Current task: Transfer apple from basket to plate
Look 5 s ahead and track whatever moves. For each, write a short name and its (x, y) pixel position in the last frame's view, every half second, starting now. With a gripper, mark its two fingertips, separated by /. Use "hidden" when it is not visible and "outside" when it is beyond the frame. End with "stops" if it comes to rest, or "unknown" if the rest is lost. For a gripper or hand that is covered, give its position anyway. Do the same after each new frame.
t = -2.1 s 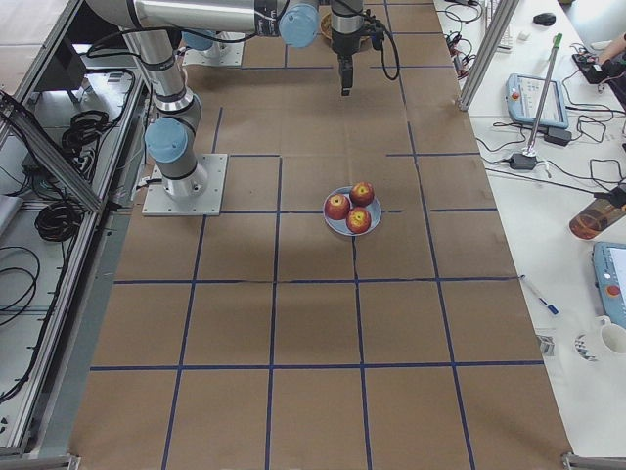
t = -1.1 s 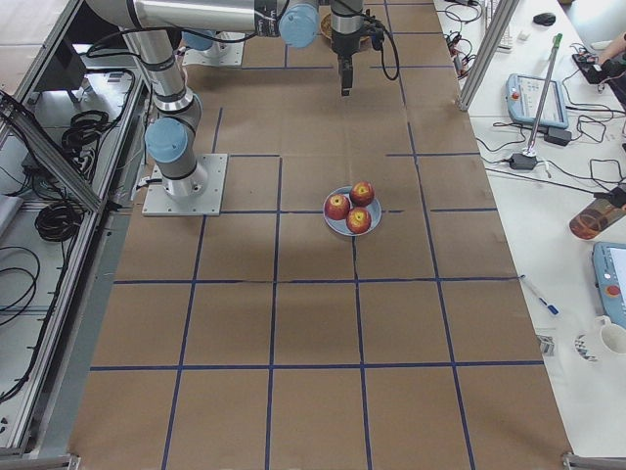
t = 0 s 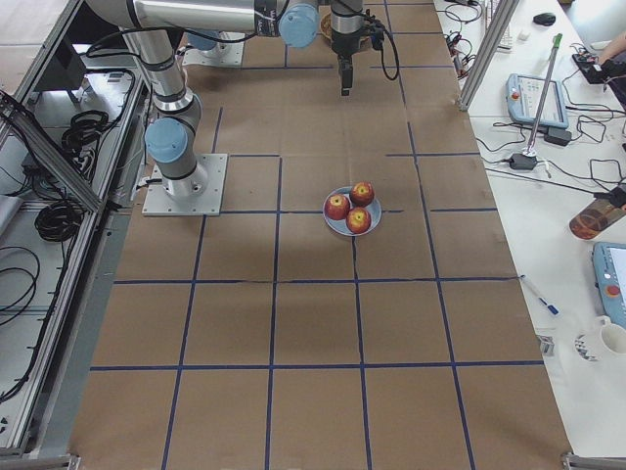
red-yellow apple: hidden hidden hidden hidden hidden hidden hidden hidden (354, 68) (354, 84) (353, 99)
robot's left gripper: outside/(315, 2) (337, 4)/(330, 16) (354, 15)/(347, 27) (359, 22)/(350, 33) (355, 29)/(346, 38) (350, 32)/(343, 39) (351, 25)/(346, 31) (352, 32)/(350, 40) (355, 74)/(354, 83) (353, 98)/(352, 107) (352, 99)/(351, 108)

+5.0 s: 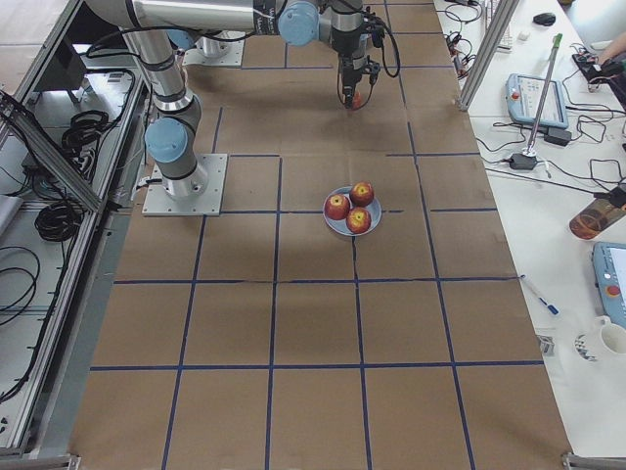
red-yellow apple: (353, 100) (353, 100) (353, 100) (353, 100) (353, 100) (353, 100) (353, 100) (353, 100) (353, 100) (357, 103) (362, 109)
robot's left gripper: (352, 99)/(351, 108) (354, 89)/(351, 103) (348, 25)/(346, 40) outside outside outside outside outside outside stops
robot's right gripper: (344, 73)/(346, 93) (344, 73)/(346, 93) (344, 73)/(346, 93) (346, 73)/(348, 93) (351, 65)/(353, 83) (357, 65)/(357, 82) (361, 78)/(362, 93) (361, 90)/(361, 105) (356, 94)/(356, 109) (354, 100)/(354, 110) (360, 94)/(360, 103)

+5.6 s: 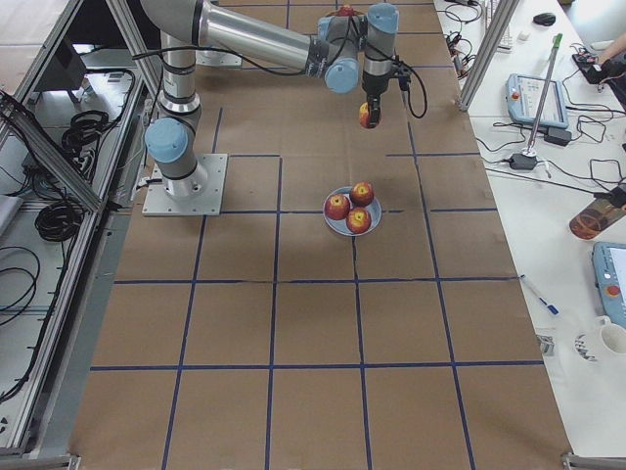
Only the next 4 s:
red-yellow apple: (369, 116) (363, 140) (357, 164) (352, 188) (353, 193) stops
robot's right gripper: (370, 118)/(371, 128) (363, 158)/(366, 170) (354, 184)/(356, 197) (351, 191)/(352, 204) (353, 194)/(354, 206) (355, 190)/(358, 208) (367, 172)/(371, 194) (359, 122)/(360, 144) (346, 81)/(344, 100)

